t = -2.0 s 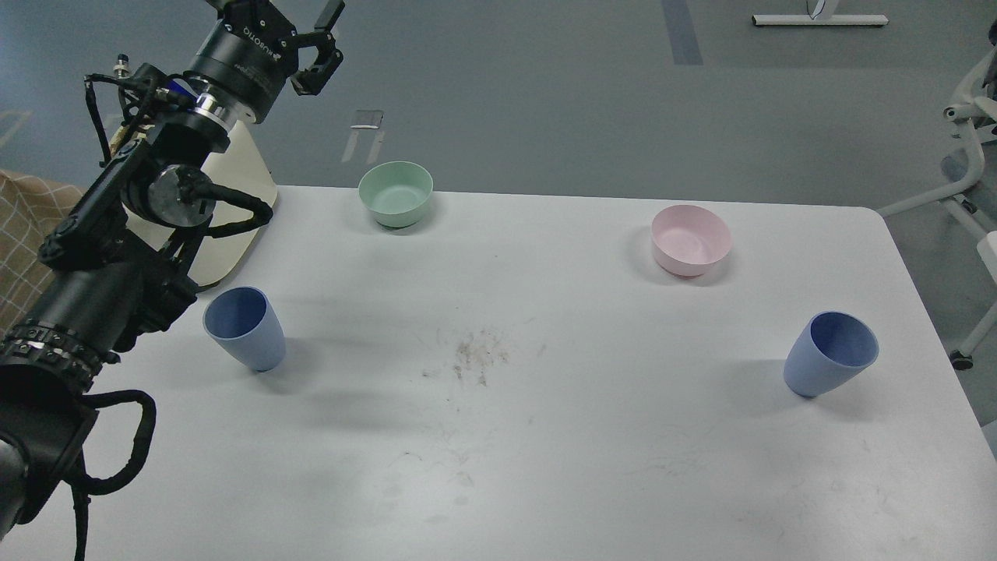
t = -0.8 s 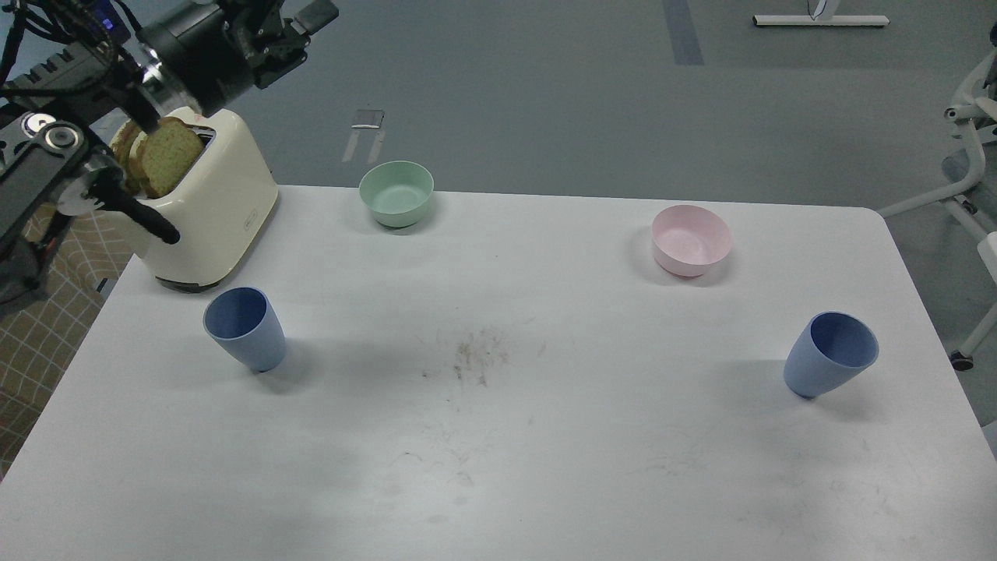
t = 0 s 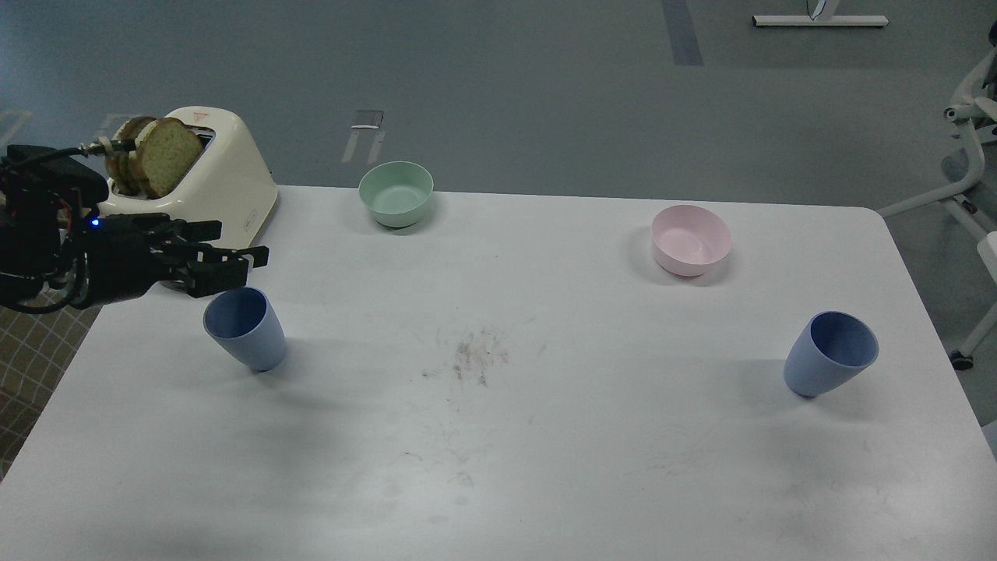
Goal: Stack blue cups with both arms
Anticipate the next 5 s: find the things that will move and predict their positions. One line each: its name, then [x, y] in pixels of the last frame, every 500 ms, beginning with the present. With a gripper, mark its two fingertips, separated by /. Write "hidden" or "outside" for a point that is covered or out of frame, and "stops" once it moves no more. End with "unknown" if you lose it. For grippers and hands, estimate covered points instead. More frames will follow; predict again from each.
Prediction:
blue cup: [246, 329] [246, 329] [251, 324] [295, 254] [518, 263] [523, 314] [523, 323] stops
robot's left gripper: [266, 256]/[224, 234] [252, 295]/[225, 282] [237, 298]/[237, 298] [266, 217]/[266, 217] [521, 240]/[521, 240] [516, 282]/[516, 282] [527, 304]/[506, 275] [552, 196]/[506, 180] outside outside outside
robot's right gripper: outside outside outside outside outside outside outside outside outside [979, 85]/outside [876, 273]/[935, 277]

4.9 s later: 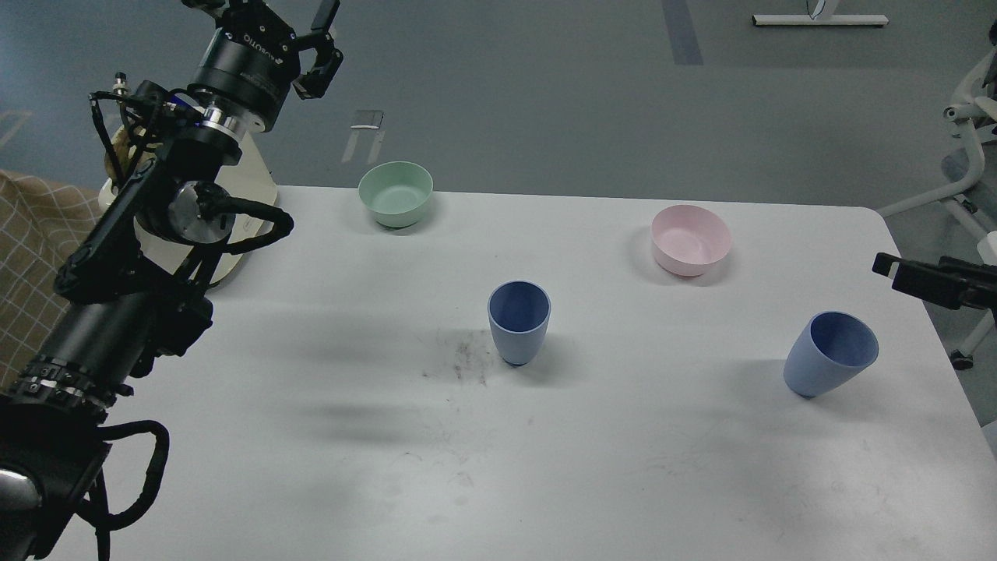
blue cup: [830, 354] [830, 354] [830, 354] [820, 353] [777, 327] [671, 299] [566, 271] [541, 263] [530, 267] [526, 273] [524, 282]
robot's right gripper: [876, 252]/[932, 258] [861, 305]/[915, 307] [841, 322]/[880, 323] [857, 329]/[857, 329] [873, 258]/[873, 258] [679, 142]/[679, 142] [566, 227]/[566, 227] [554, 227]/[554, 227] [544, 233]/[544, 233] [540, 240]/[540, 240] [536, 251]/[546, 242]

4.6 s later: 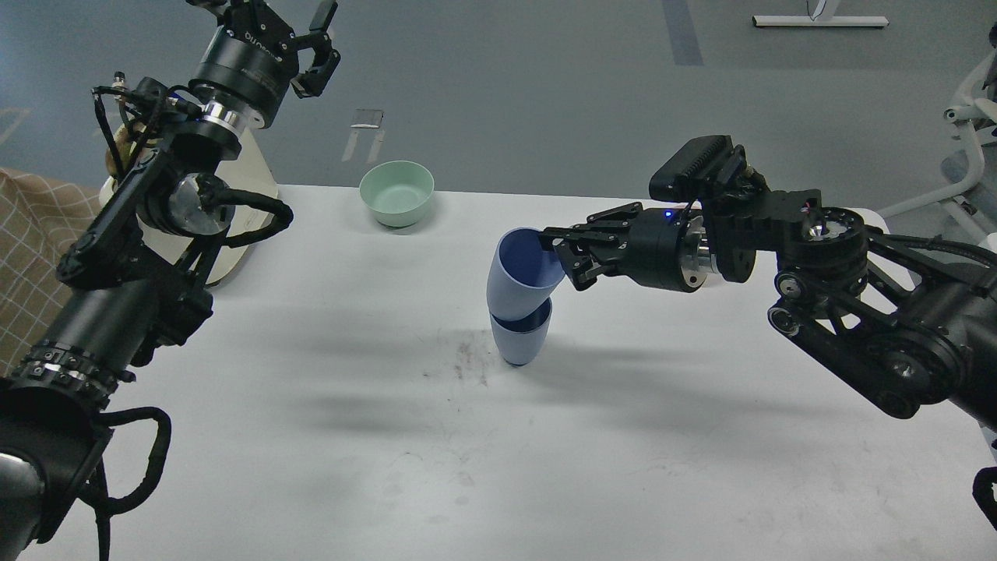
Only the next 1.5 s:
blue cup: [525, 274] [524, 284] [523, 294] [522, 301]
robot's right gripper: [540, 240]/[541, 239] [535, 254]/[547, 243] [563, 83]/[619, 63] outside

